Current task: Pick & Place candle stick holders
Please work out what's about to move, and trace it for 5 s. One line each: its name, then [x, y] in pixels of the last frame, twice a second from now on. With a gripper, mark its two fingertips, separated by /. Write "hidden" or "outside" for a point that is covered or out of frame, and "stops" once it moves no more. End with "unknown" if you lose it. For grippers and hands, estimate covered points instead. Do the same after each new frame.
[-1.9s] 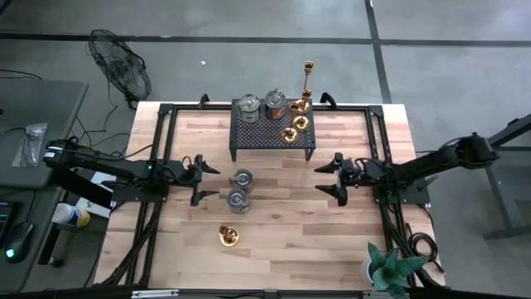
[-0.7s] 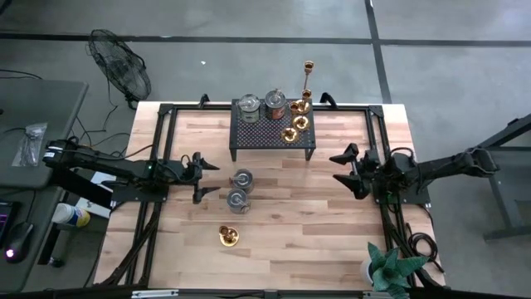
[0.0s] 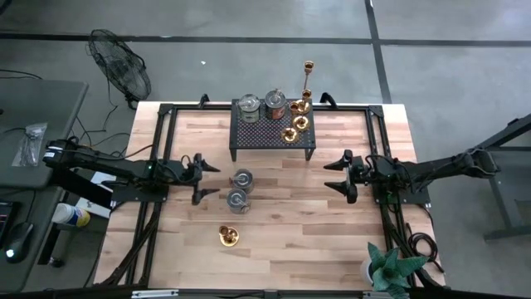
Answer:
robot's left gripper: [221, 172]/[220, 190] [222, 182]/[217, 200] [222, 184]/[216, 202] [221, 177]/[220, 194] [224, 172]/[235, 183] [235, 172]/[249, 182] [233, 164]/[249, 173] [230, 166]/[246, 174] [234, 170]/[251, 177] [233, 176]/[251, 183] [228, 170]/[246, 179]

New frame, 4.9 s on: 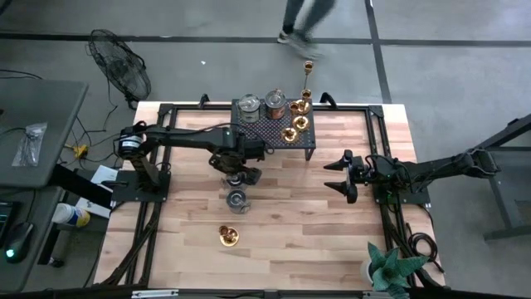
glass jar with clasp lid: [235, 181] [235, 181] [235, 181] [235, 181] [235, 181] [235, 181] [235, 181] [232, 180] [228, 173] [229, 162] [232, 150]
robot's left gripper: [229, 173]/[248, 182] [227, 169]/[245, 179] [227, 171]/[245, 181] [224, 178]/[241, 190] [230, 175]/[246, 187] [231, 175]/[247, 186] [231, 176]/[246, 186] [227, 178]/[241, 188] [220, 169]/[235, 181] [225, 151]/[240, 164] [227, 139]/[236, 155]

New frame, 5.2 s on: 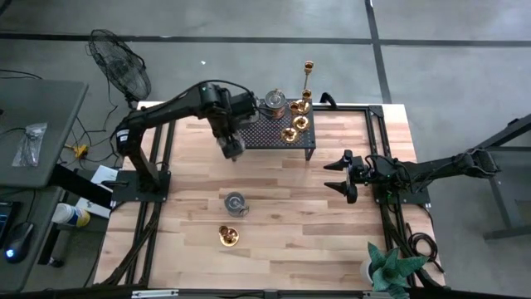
glass jar with clasp lid: [233, 145] [239, 139] [248, 135] [257, 132] [260, 131] [263, 129] [262, 129] [262, 125] [263, 124] stops
robot's left gripper: [227, 134]/[234, 151] [235, 125]/[236, 144] [241, 125]/[243, 144] [252, 120]/[255, 138] [256, 116]/[260, 134] [258, 118]/[262, 136] [257, 118]/[261, 136] [259, 119]/[263, 138] [261, 114]/[264, 135] [263, 113]/[267, 133] [259, 104]/[264, 125]

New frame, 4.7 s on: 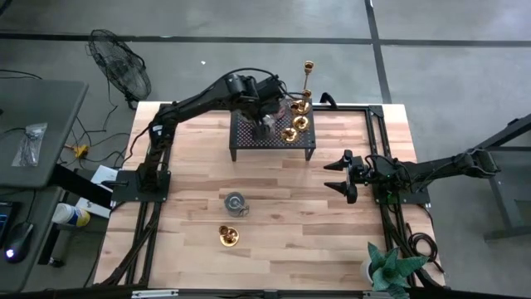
robot's left gripper: [260, 108]/[264, 128] [259, 106]/[264, 128] [245, 128]/[253, 149] [239, 157]/[254, 174] [225, 175]/[241, 191] [224, 184]/[237, 204] [230, 193]/[242, 211] [230, 194]/[243, 211] [232, 197]/[245, 214] stops

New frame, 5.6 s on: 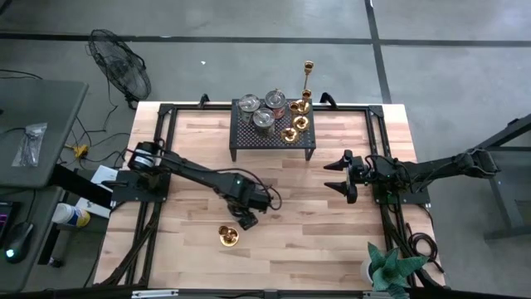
glass jar with clasp lid: [236, 203] [236, 203] [237, 204] [237, 203] [238, 186] [240, 166] [243, 144] [241, 132] [243, 130] stops
robot's left gripper: [234, 201]/[245, 219] [235, 203]/[245, 220] [237, 203]/[247, 220] [236, 203]/[246, 219] [236, 191]/[246, 208] [238, 157]/[251, 173] [236, 137]/[251, 149] [233, 122]/[244, 137] [237, 119]/[243, 137] [239, 119]/[244, 137] [239, 115]/[244, 135]

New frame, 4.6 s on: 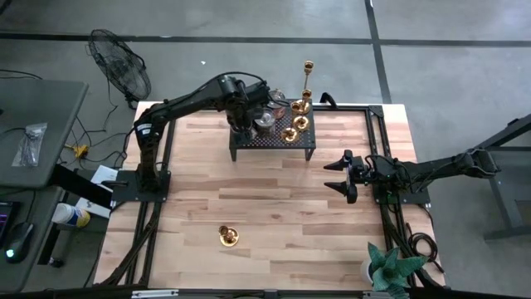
robot's left gripper: [240, 118]/[244, 136] [239, 115]/[244, 135] [240, 114]/[246, 134] [241, 111]/[247, 131] [242, 104]/[248, 126] [237, 106]/[243, 128] [234, 125]/[237, 149] [204, 152]/[208, 175] [199, 185]/[202, 203] [204, 204]/[204, 222] [202, 203]/[203, 221]

